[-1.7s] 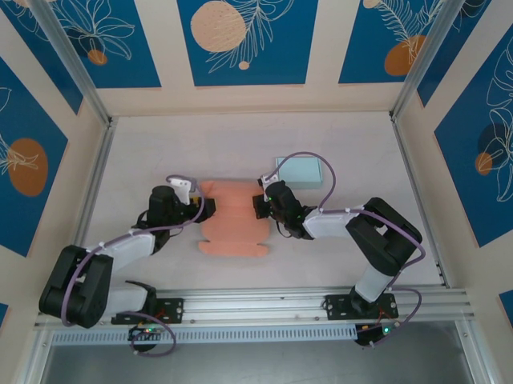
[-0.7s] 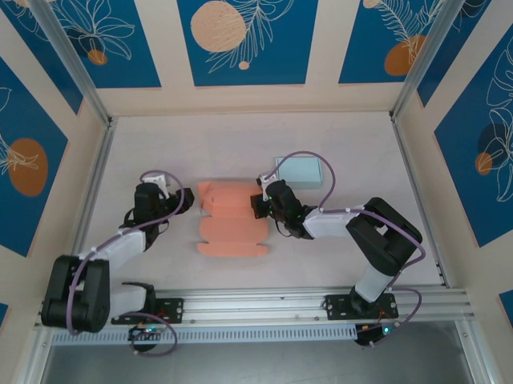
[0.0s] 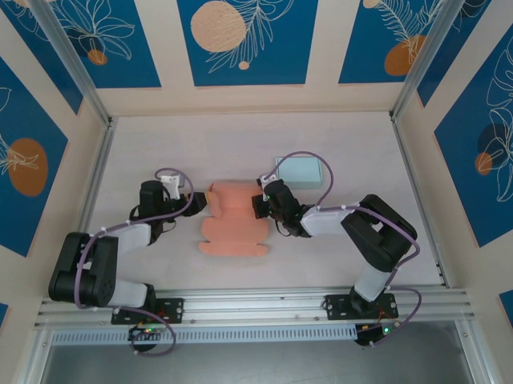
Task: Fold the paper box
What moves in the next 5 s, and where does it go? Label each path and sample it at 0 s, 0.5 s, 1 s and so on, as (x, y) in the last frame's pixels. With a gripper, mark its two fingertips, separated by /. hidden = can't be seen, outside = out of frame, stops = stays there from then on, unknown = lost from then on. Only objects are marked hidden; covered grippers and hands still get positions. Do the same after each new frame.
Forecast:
salmon-pink paper box: (235, 218) (230, 218) (226, 217) (222, 216) (223, 216) (224, 217) (224, 215) (225, 217) (232, 219) (234, 216) (234, 215)
robot's left gripper: (197, 197)/(207, 196) (209, 203)/(216, 203) (211, 194)/(217, 195) (206, 194)/(207, 194) (198, 199)/(199, 199) (199, 200)/(200, 200) (199, 197)/(200, 197) (195, 201)/(202, 200) (185, 193)/(206, 190) (172, 191)/(191, 184) (181, 190)/(196, 185)
robot's right gripper: (255, 198)/(257, 197) (253, 197)/(255, 197) (252, 198)/(253, 198) (245, 198)/(247, 198) (242, 201)/(244, 201) (248, 202)/(251, 202) (249, 200)/(251, 200) (249, 203)/(251, 203) (257, 206)/(259, 205) (252, 213)/(257, 210) (233, 200)/(247, 191)

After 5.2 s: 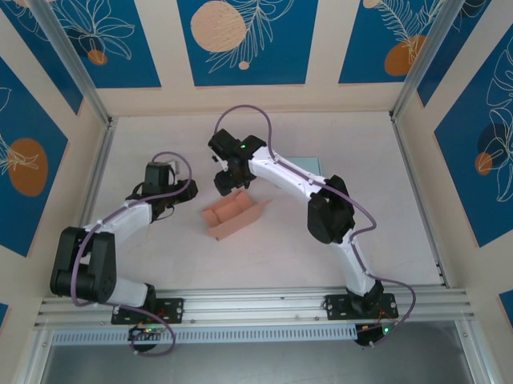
salmon-pink paper box: (234, 214) (234, 214) (247, 220) (258, 219) (269, 218) (281, 217) (275, 212) (262, 200) (256, 194) (254, 191) (249, 193)
robot's left gripper: (183, 190)/(193, 187) (188, 204)/(194, 202) (211, 224)/(216, 223) (239, 234)/(247, 235) (223, 186)/(234, 191) (247, 204)/(256, 211) (250, 209)/(255, 213) (236, 208)/(237, 208) (229, 206)/(230, 206) stops
robot's right gripper: (225, 190)/(241, 180) (257, 176)/(276, 171) (299, 219)/(317, 222) (321, 223)/(338, 231) (325, 232)/(341, 240) (308, 251)/(325, 259) (291, 244)/(309, 254) (282, 232)/(301, 241) (268, 215)/(284, 219) (267, 208)/(281, 212) (262, 211)/(284, 213)

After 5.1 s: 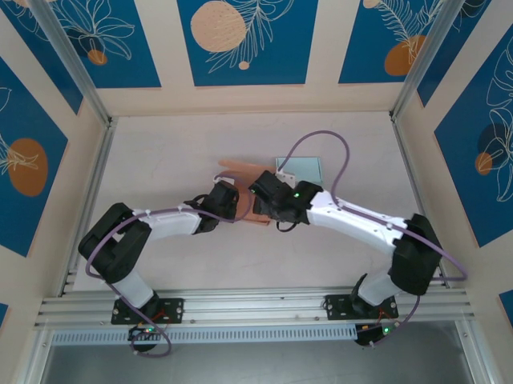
salmon-pink paper box: (248, 193) (248, 191) (248, 189) (245, 186) (244, 186) (240, 189) (239, 190) (234, 195) (232, 202) stops
robot's left gripper: (226, 205)/(227, 205) (226, 204)/(227, 204) (225, 204)/(225, 204) (224, 203)/(224, 203) (223, 203)/(224, 203) (215, 193)/(227, 194) (211, 195)/(225, 197) (189, 201)/(202, 198) (195, 210)/(213, 205) (204, 220)/(219, 214) (215, 212)/(224, 209)
robot's right gripper: (262, 204)/(284, 208) (265, 211)/(283, 218) (265, 204)/(277, 209) (267, 202)/(277, 205) (271, 204)/(275, 204) (267, 206)/(271, 207) (266, 209)/(269, 209) (262, 212)/(266, 212) (263, 217)/(266, 217) stops

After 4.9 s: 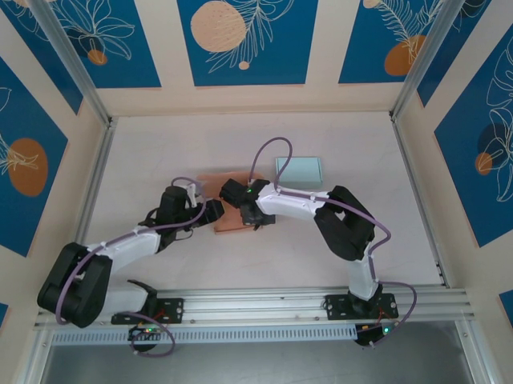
salmon-pink paper box: (232, 202) (230, 200) (230, 200) (229, 202) (225, 209) (223, 213) (222, 211) (230, 211) (232, 206) stops
robot's left gripper: (213, 212)/(224, 208) (214, 209)/(225, 208) (203, 212)/(215, 212) (199, 211)/(219, 209) (186, 207)/(209, 203) (184, 213)/(207, 209) (186, 214)/(199, 214) (208, 198)/(212, 201) (214, 194)/(215, 195) (216, 192)/(216, 192) (216, 190)/(216, 191)
robot's right gripper: (260, 217)/(263, 217) (257, 217)/(260, 217) (257, 217)/(260, 217) (257, 217)/(260, 217) (251, 220)/(261, 219) (246, 219)/(259, 218) (244, 212)/(258, 211) (259, 202)/(271, 200) (251, 205)/(264, 202) (253, 196)/(267, 193) (250, 205)/(262, 203)

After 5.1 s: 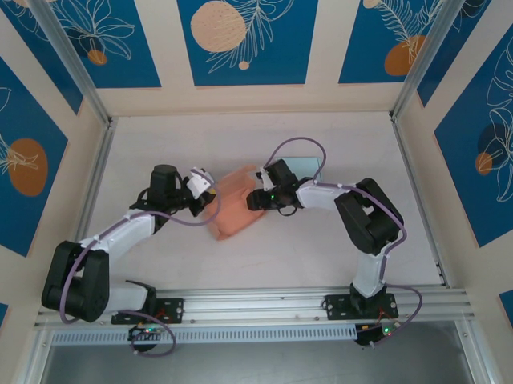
salmon-pink paper box: (234, 202) (232, 197) (229, 192) (227, 187) stops
robot's left gripper: (216, 190)/(216, 191) (216, 189)/(216, 190) (208, 180)/(209, 181) (186, 175)/(210, 175) (174, 212)/(192, 206) (185, 220)/(201, 208) (195, 213)/(209, 200) (209, 205)/(220, 195) (212, 204)/(222, 198) (190, 197)/(205, 191) (201, 214)/(217, 204)

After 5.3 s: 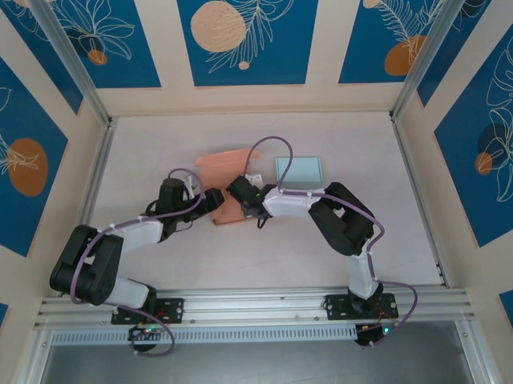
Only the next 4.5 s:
robot's left gripper: (210, 205)/(224, 197) (213, 204)/(224, 200) (210, 206)/(219, 205) (212, 206)/(219, 205) (209, 210)/(211, 210) (209, 203)/(210, 203) (208, 200)/(209, 200) stops
robot's right gripper: (257, 203)/(259, 203) (256, 203)/(257, 203) (256, 203)/(257, 203) (255, 203)/(257, 203) (253, 205)/(255, 205) (252, 208)/(254, 208) (250, 206)/(258, 206) (241, 210)/(259, 207) (255, 204)/(278, 204) (288, 199)/(313, 204)

